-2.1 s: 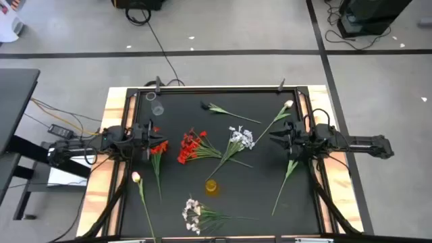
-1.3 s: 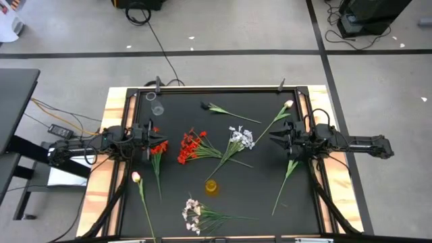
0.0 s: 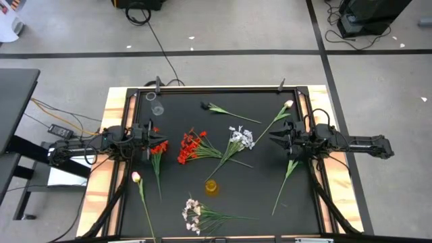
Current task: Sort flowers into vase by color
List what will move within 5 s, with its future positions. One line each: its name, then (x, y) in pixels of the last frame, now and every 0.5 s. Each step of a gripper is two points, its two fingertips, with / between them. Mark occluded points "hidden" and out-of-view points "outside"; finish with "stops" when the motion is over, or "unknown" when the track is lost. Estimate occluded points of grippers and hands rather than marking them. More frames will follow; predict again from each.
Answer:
robot's left gripper: (169, 139)/(169, 140) (168, 136)/(168, 137) (164, 125)/(165, 126) (157, 114)/(158, 114) (172, 121)/(172, 122) (173, 117)/(173, 117) (176, 127)/(176, 127) stops
robot's right gripper: (269, 137)/(269, 132) (269, 137)/(269, 132) (283, 106)/(283, 105) (276, 102)/(276, 101) (255, 101)/(257, 101) (240, 89)/(245, 88) (248, 107)/(255, 111) (268, 119)/(277, 122) (276, 120)/(284, 124) (271, 121)/(280, 125) (271, 120)/(278, 123)

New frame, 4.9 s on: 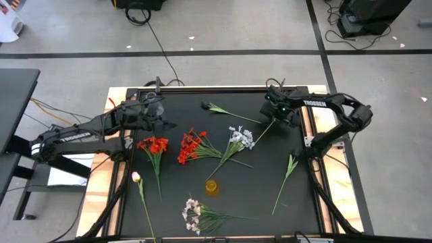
pink tulip: (275, 121) (275, 121) (271, 122) (265, 120) (253, 113) (241, 106) (233, 99) (221, 93) (197, 99) (198, 97) (197, 96)
robot's left gripper: (177, 125)/(177, 125) (177, 125)/(177, 125) (177, 124)/(177, 125) (177, 124)/(177, 124) (177, 128)/(177, 129) (168, 126)/(168, 126) (167, 112)/(167, 113) (186, 106)/(184, 114) (203, 113)/(202, 122) (205, 119)/(205, 119) (204, 118)/(204, 118)
robot's right gripper: (270, 119)/(278, 123) (273, 121)/(277, 123) (271, 120)/(273, 121) (266, 116)/(267, 117) (247, 108)/(248, 108) (238, 107)/(238, 107) (229, 101)/(229, 100) (214, 104)/(215, 103) (196, 113)/(196, 111) (198, 110)/(197, 108) (204, 113)/(204, 103)

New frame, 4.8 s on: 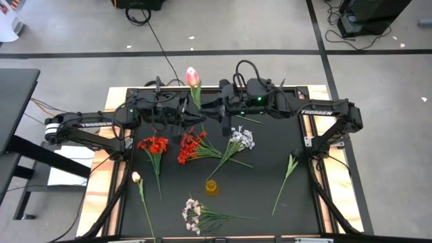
pink tulip: (197, 95) (196, 96) (192, 99) (194, 99) (197, 98) (198, 100) (201, 106) (205, 122) (209, 140) (213, 158) (209, 164)
robot's left gripper: (205, 118)/(205, 118) (204, 118)/(204, 118) (205, 118)/(205, 118) (205, 118)/(205, 118) (205, 118)/(205, 118) (205, 118)/(205, 118) (186, 114)/(185, 123) (170, 108)/(169, 118) (173, 108)/(172, 119) stops
robot's right gripper: (200, 111)/(200, 105) (203, 114)/(203, 105) (201, 110)/(201, 103) (199, 117)/(199, 111) (200, 114)/(199, 108) (199, 110)/(199, 110) (205, 115)/(205, 115) (205, 134)/(205, 134) (208, 160)/(208, 160) (213, 169)/(213, 169) (208, 174)/(208, 174)

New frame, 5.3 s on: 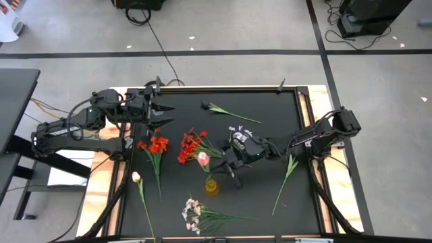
robot's right gripper: (208, 174)/(208, 174) (209, 174)/(208, 171) (212, 182)/(208, 173) (213, 179)/(212, 169) (220, 173)/(222, 165) (239, 155)/(247, 151) (236, 145)/(244, 148) (230, 153)/(238, 156) (240, 149)/(248, 153) (237, 136)/(246, 139) (234, 149)/(244, 154)

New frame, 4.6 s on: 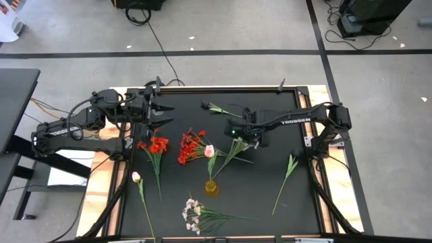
white flower bunch: (239, 144) (238, 144) (238, 144) (238, 135) (238, 126) (238, 117) (232, 136) (226, 156) (220, 175) (210, 179) (205, 176)
robot's right gripper: (237, 138)/(246, 142) (233, 149)/(242, 154) (226, 150)/(236, 156) (230, 149)/(235, 152) (230, 146)/(232, 147) (236, 120)/(237, 121) (238, 131)/(239, 130) (232, 140)/(232, 138) (213, 182)/(212, 181) (207, 184)/(206, 183) (203, 181)/(202, 179)

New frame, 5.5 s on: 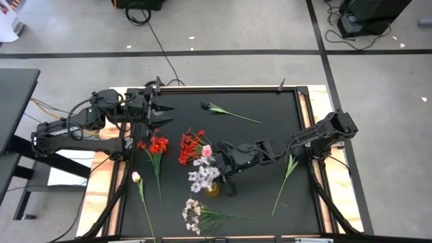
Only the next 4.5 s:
robot's right gripper: (204, 182)/(202, 174) (211, 188)/(208, 176) (220, 181)/(218, 168) (240, 171)/(241, 158) (238, 198)/(238, 188) (223, 211)/(223, 201) (218, 221)/(218, 210) (219, 222)/(218, 210) (224, 221)/(222, 212) (222, 219)/(222, 218)

